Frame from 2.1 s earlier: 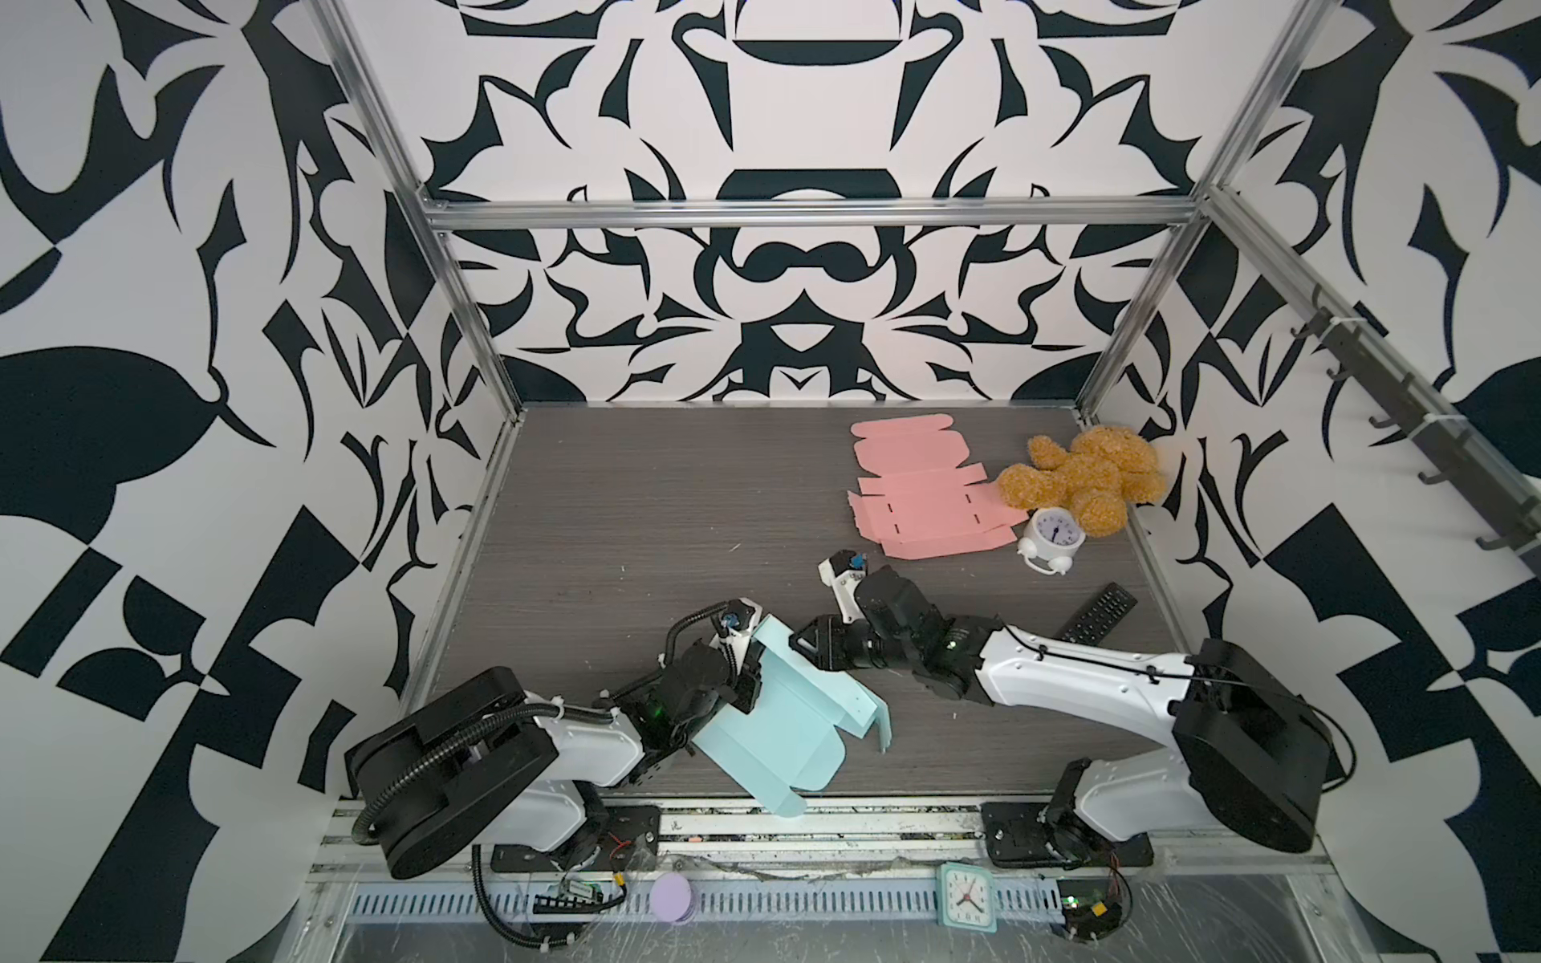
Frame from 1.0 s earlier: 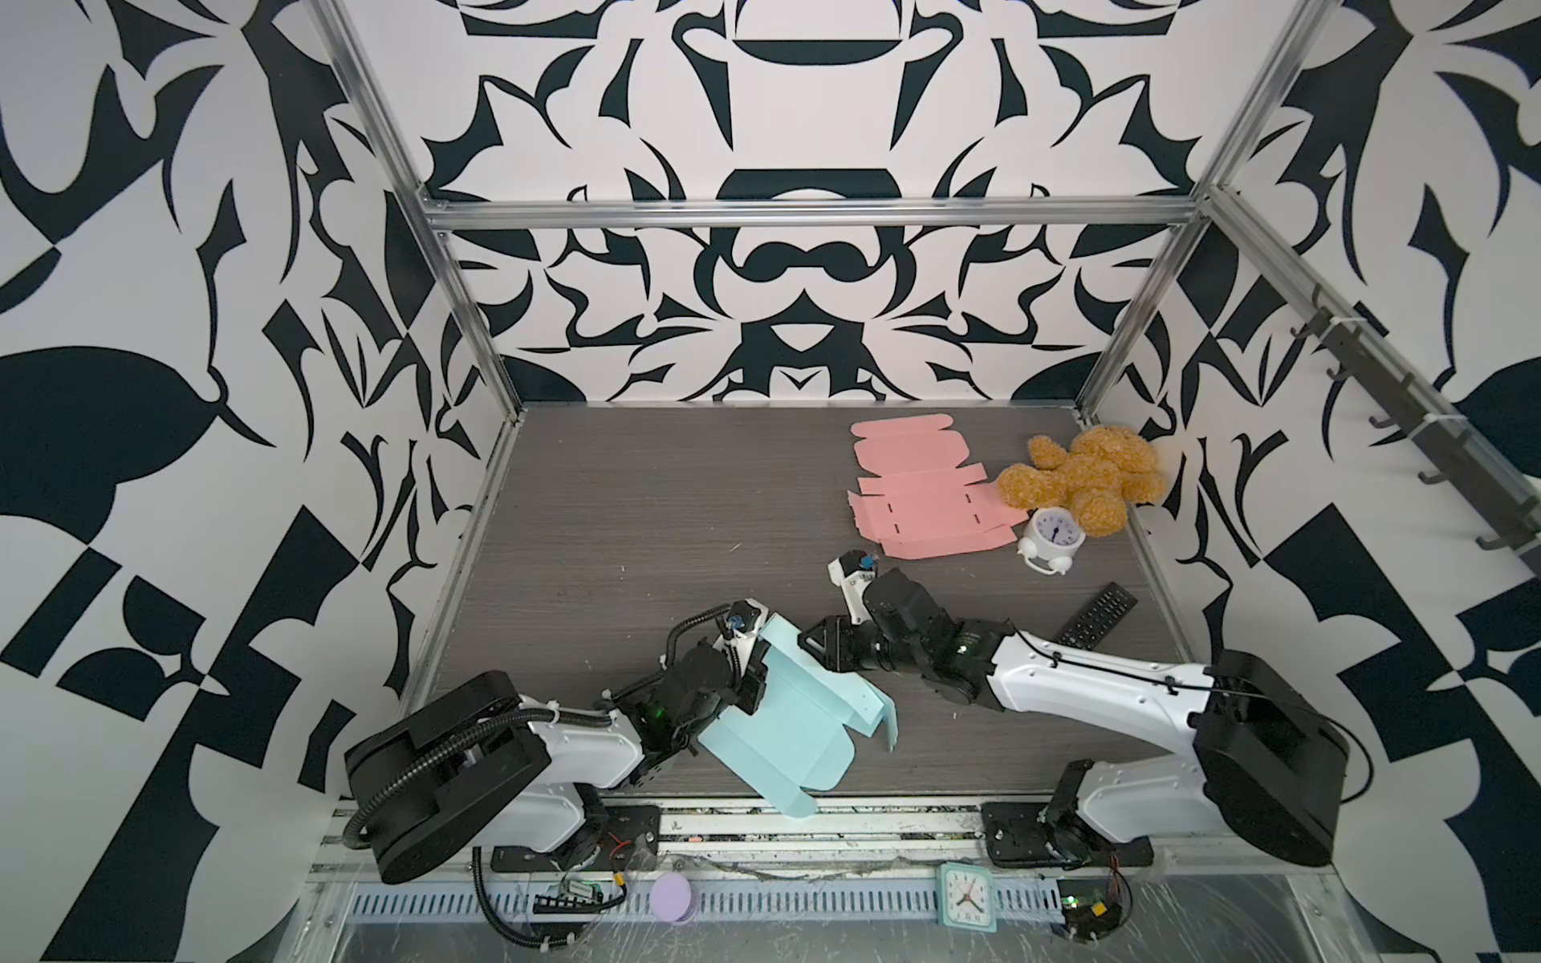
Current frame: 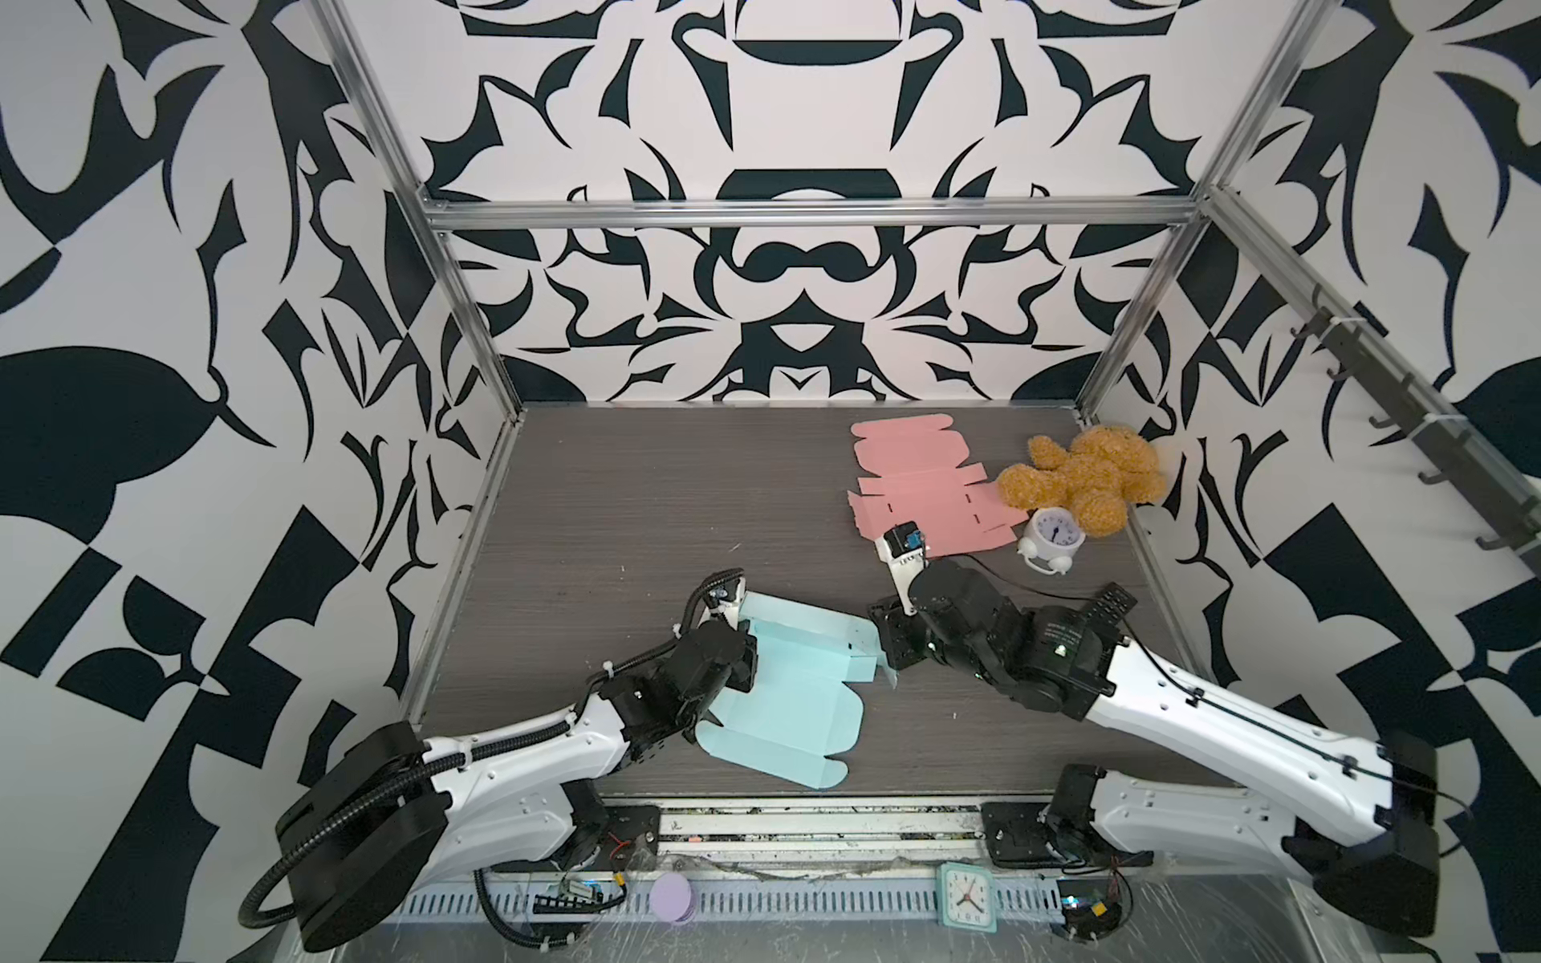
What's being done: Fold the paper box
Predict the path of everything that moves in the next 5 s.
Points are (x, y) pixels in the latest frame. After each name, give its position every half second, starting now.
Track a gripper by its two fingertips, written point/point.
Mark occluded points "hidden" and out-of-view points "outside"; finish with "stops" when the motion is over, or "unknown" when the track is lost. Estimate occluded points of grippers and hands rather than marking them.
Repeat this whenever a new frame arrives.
light blue paper box: (792, 686) (792, 681) (792, 675) (792, 671) (790, 669) (780, 650) stops
robot's left gripper: (741, 622)/(746, 623) (738, 618)/(742, 619) (737, 617)/(742, 618) (739, 613)/(744, 614) (731, 612)/(736, 612) (713, 610)/(717, 609) (725, 612)/(728, 611) stops
robot's right gripper: (868, 610)/(879, 606) (865, 624)/(866, 624) (856, 619)/(857, 618) (845, 618)/(846, 618) (862, 625)/(863, 624) (888, 652)/(889, 652) (861, 647)/(862, 646) (865, 629)/(866, 629) (856, 621)/(856, 621) (846, 614)/(847, 614) (842, 618)/(842, 618)

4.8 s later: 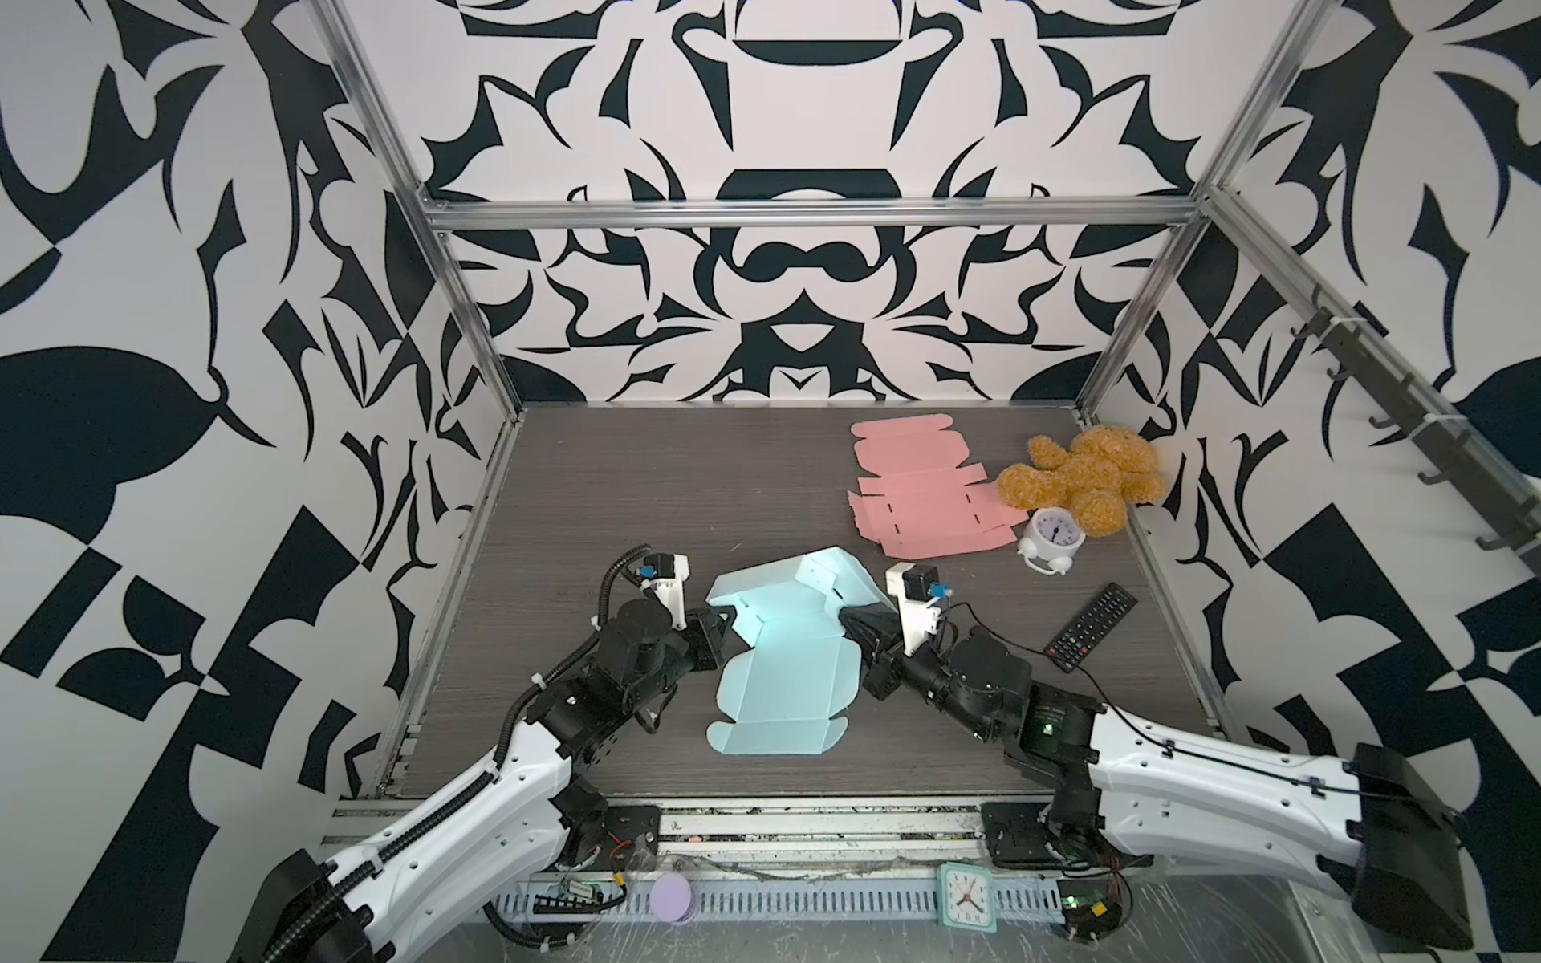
light blue paper box: (790, 645) (790, 650) (783, 664) (785, 681) (783, 688) (780, 689) (777, 691) (770, 691) (769, 688) stops
robot's left gripper: (731, 611)/(734, 611) (728, 616)/(732, 616) (723, 623)/(726, 622) (727, 632)/(730, 632) (730, 636)/(734, 637) (730, 641)/(734, 641) (726, 643)/(730, 643) stops
robot's right gripper: (841, 613)/(841, 613) (843, 627)/(853, 619) (873, 638)/(894, 613) (874, 624)/(897, 601) (853, 643)/(868, 624) (845, 643)/(854, 632) (842, 647)/(851, 637) (826, 658)/(839, 644) (816, 652)/(828, 640) (804, 650)/(817, 637) (805, 634)/(821, 621)

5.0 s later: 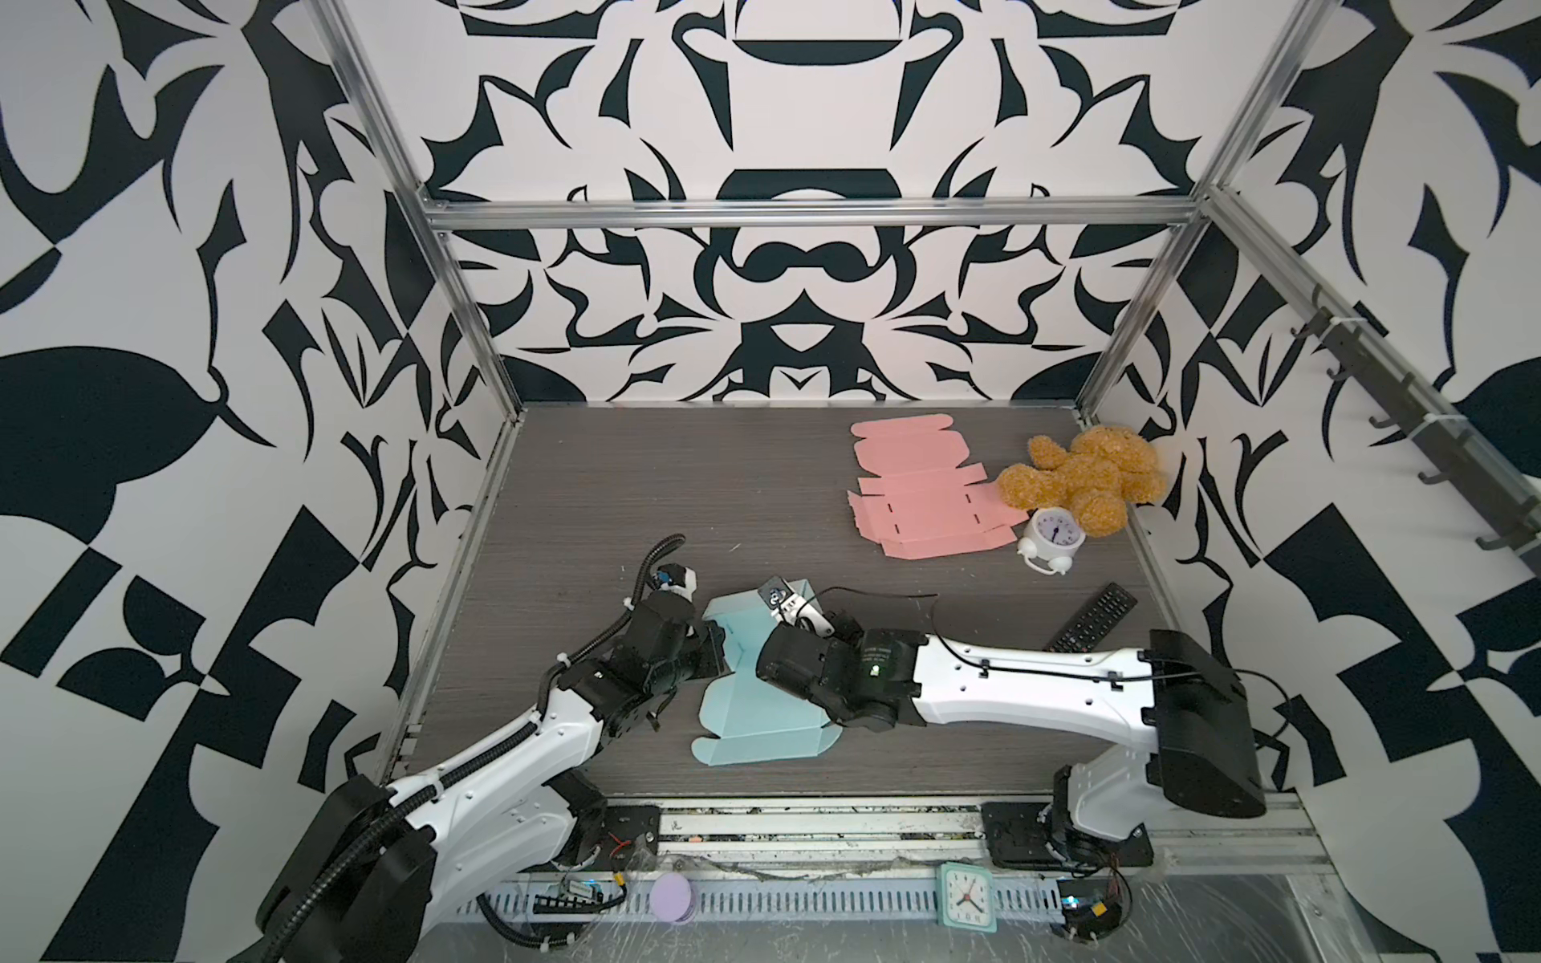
robot's right gripper: (805, 634)/(821, 621) (804, 622)/(823, 607) (804, 615)/(819, 601) (808, 604)/(816, 598) (814, 597)/(823, 589) (813, 590)/(818, 586) (811, 588)/(816, 585) (810, 586)/(813, 584) (809, 586)/(813, 583) (809, 584)/(812, 582) (805, 603)/(824, 588)

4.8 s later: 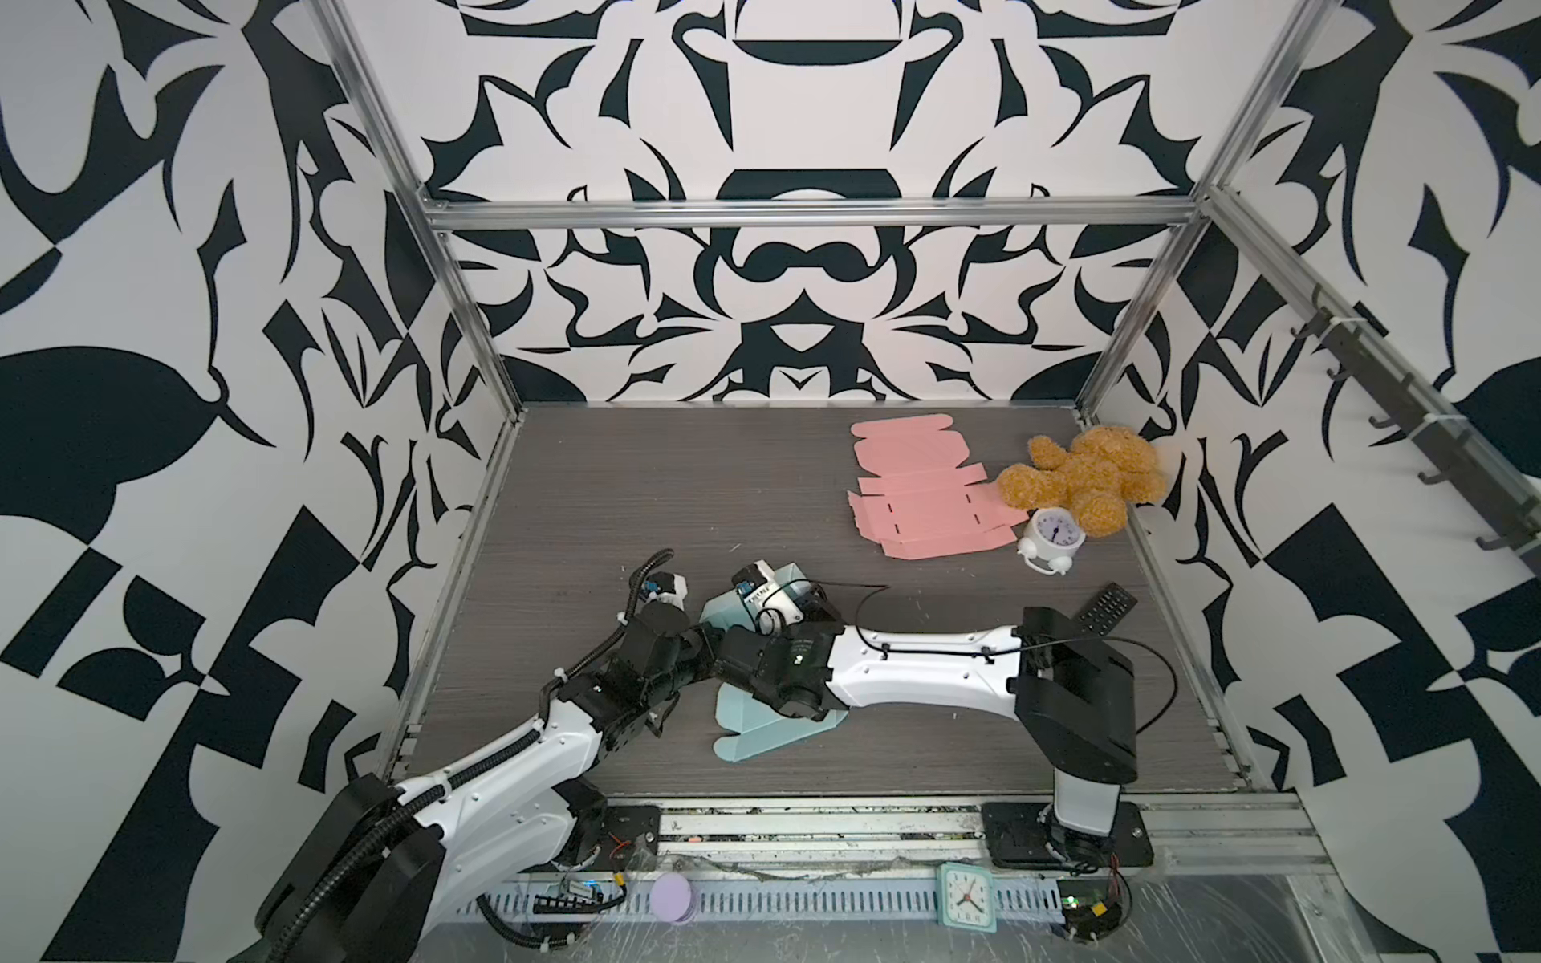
light blue paper box: (773, 662) (774, 671) (782, 682) (790, 690) (785, 689) (780, 689) (778, 687) (776, 680) (775, 674) (774, 666) (779, 660)
robot's left gripper: (720, 635)/(723, 634) (718, 636)/(722, 635) (733, 636)/(737, 636) (755, 628)/(758, 630) (755, 621)/(759, 622) (755, 617)/(761, 619) (744, 635)/(761, 640) (749, 625)/(772, 635) (749, 612)/(768, 622) stops
robot's right gripper: (808, 595)/(820, 586) (794, 607)/(837, 580) (819, 604)/(864, 587) (794, 618)/(834, 603) (786, 637)/(820, 625) (790, 637)/(823, 627) (800, 643)/(836, 632) (804, 644)/(837, 632) (804, 643)/(833, 631) (808, 640)/(833, 628) (813, 634)/(838, 620)

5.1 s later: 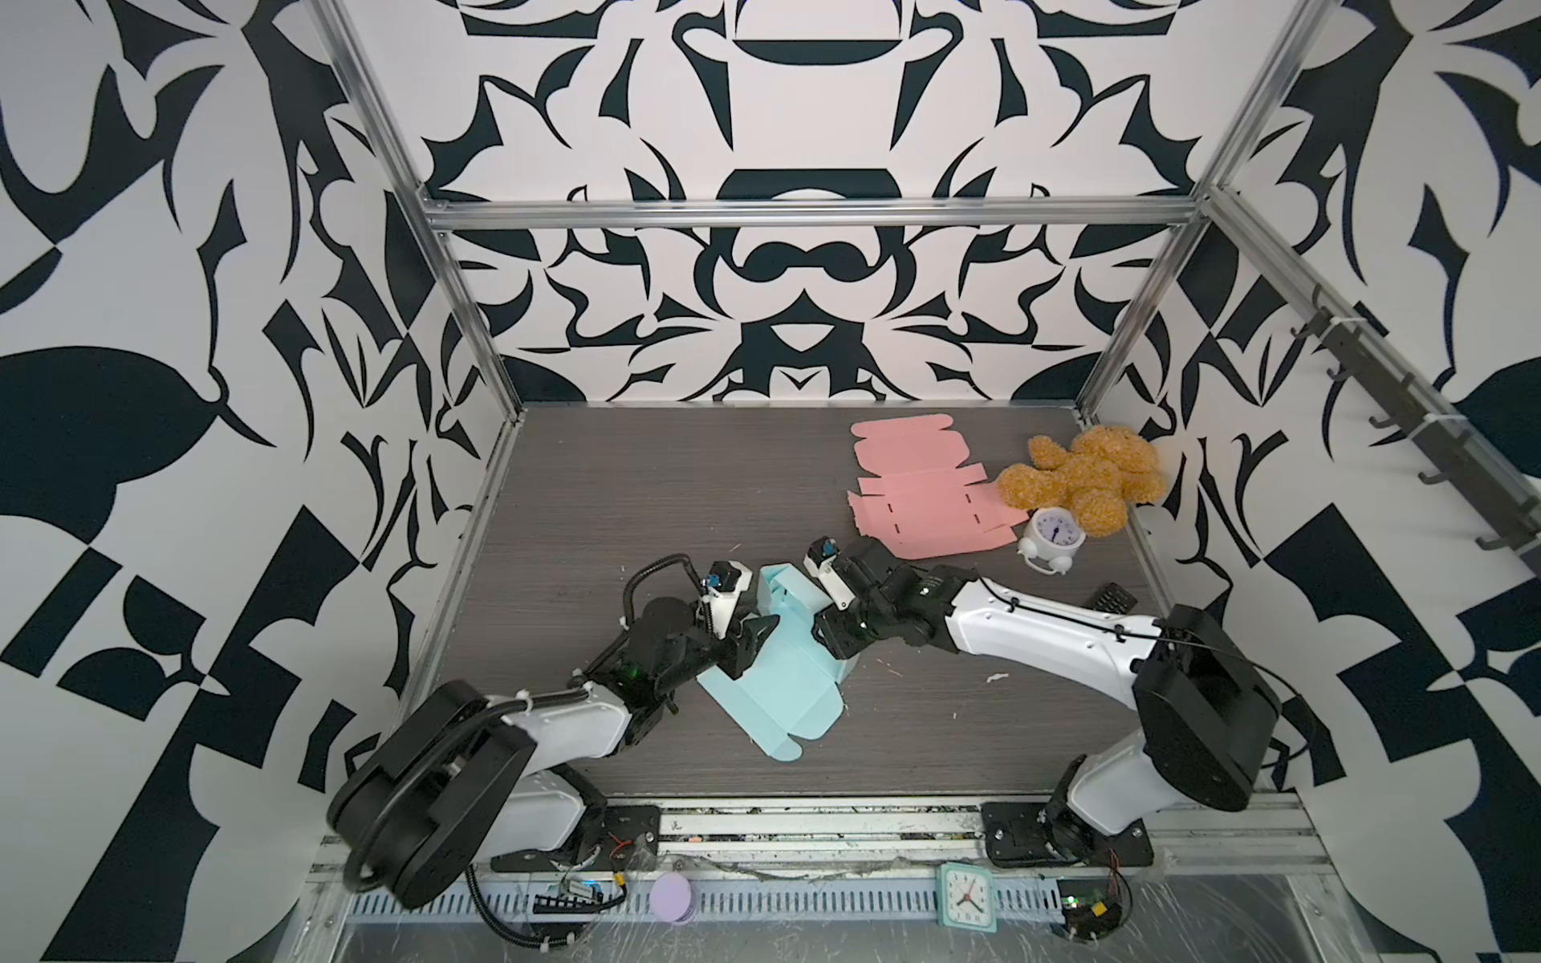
robot's left gripper: (755, 602)/(776, 618) (732, 583)/(752, 593) (758, 575)/(778, 588) (762, 559)/(782, 573) (777, 548)/(792, 560) (779, 561)/(787, 568) (784, 562)/(788, 565) (786, 571)/(792, 577) (788, 577)/(795, 582) (782, 583)/(792, 590) (782, 593)/(787, 597)
robot's right gripper: (815, 634)/(839, 619) (832, 628)/(854, 610) (838, 616)/(857, 597) (833, 610)/(849, 593) (828, 605)/(844, 589) (826, 606)/(842, 590) (823, 609)/(840, 595) (823, 628)/(842, 611) (823, 636)/(842, 620) stops

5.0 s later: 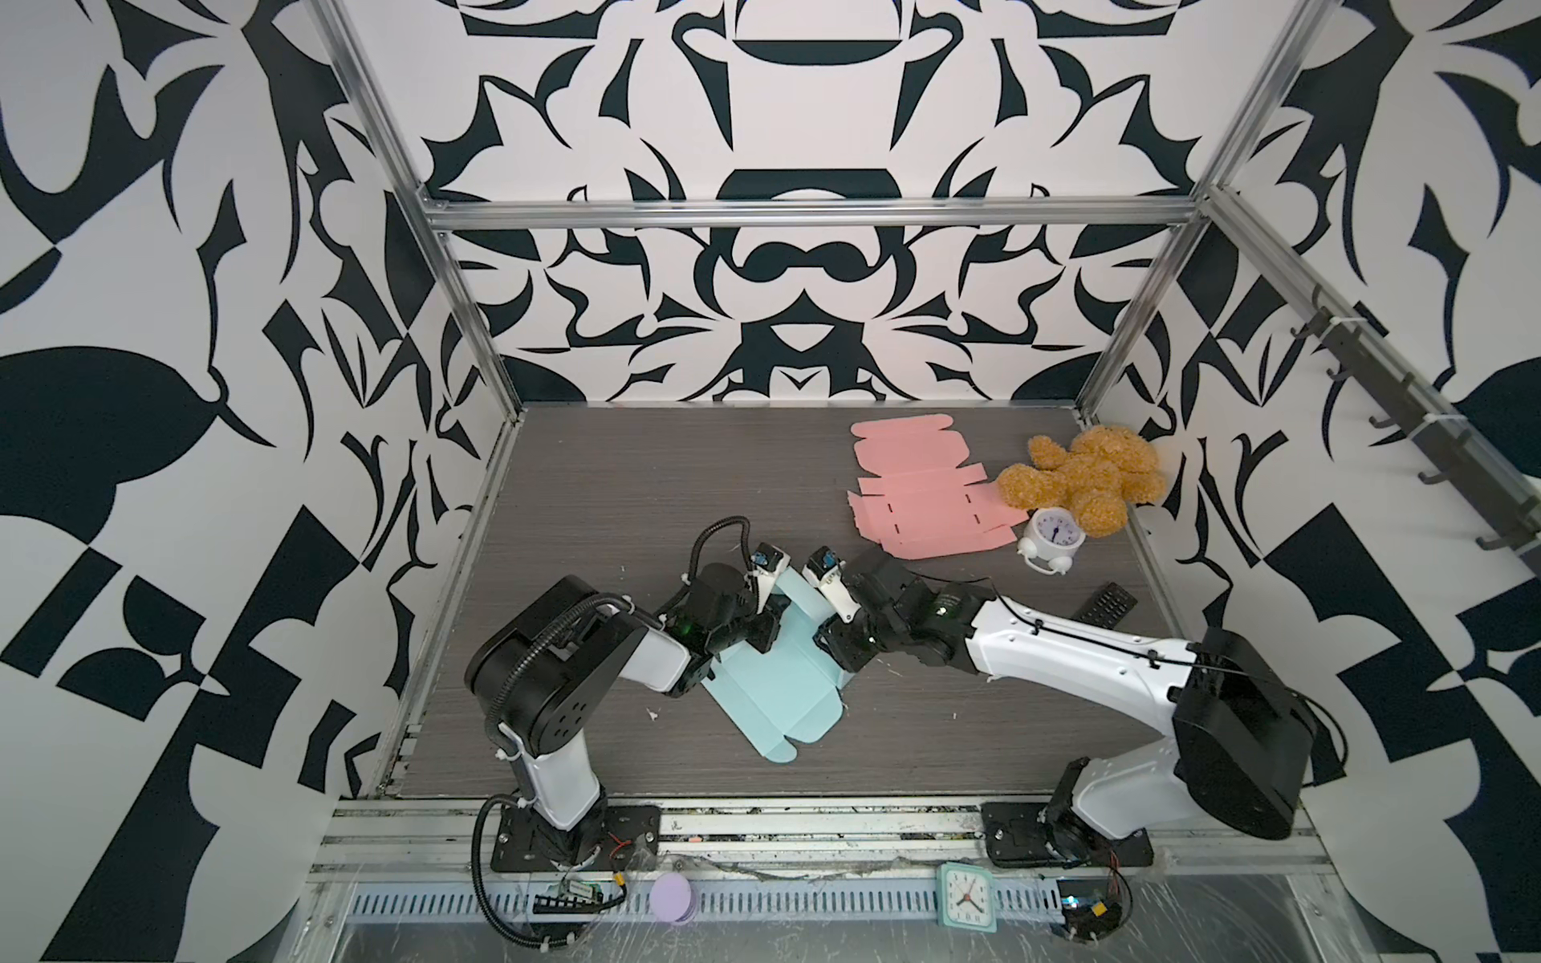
light blue paper box: (780, 667) (775, 672) (770, 686) (770, 690) (770, 695) (769, 694) (772, 690) (782, 680) (795, 661) (806, 636) (813, 627)
robot's left gripper: (782, 593)/(787, 597) (774, 595)/(786, 602) (759, 599)/(783, 615) (763, 598)/(780, 609) (765, 605)/(777, 613) (761, 602)/(778, 613) (763, 605)/(781, 617) (759, 605)/(779, 620) (751, 612)/(778, 630) (728, 609)/(769, 621) (694, 626)/(743, 627)
robot's right gripper: (815, 642)/(835, 625) (814, 654)/(834, 637) (813, 664)/(833, 646) (816, 667)/(836, 650) (815, 668)/(834, 652) (806, 677)/(835, 650) (794, 653)/(827, 623) (807, 642)/(834, 620) (820, 624)/(843, 612) (834, 610)/(854, 606) (841, 607)/(859, 605)

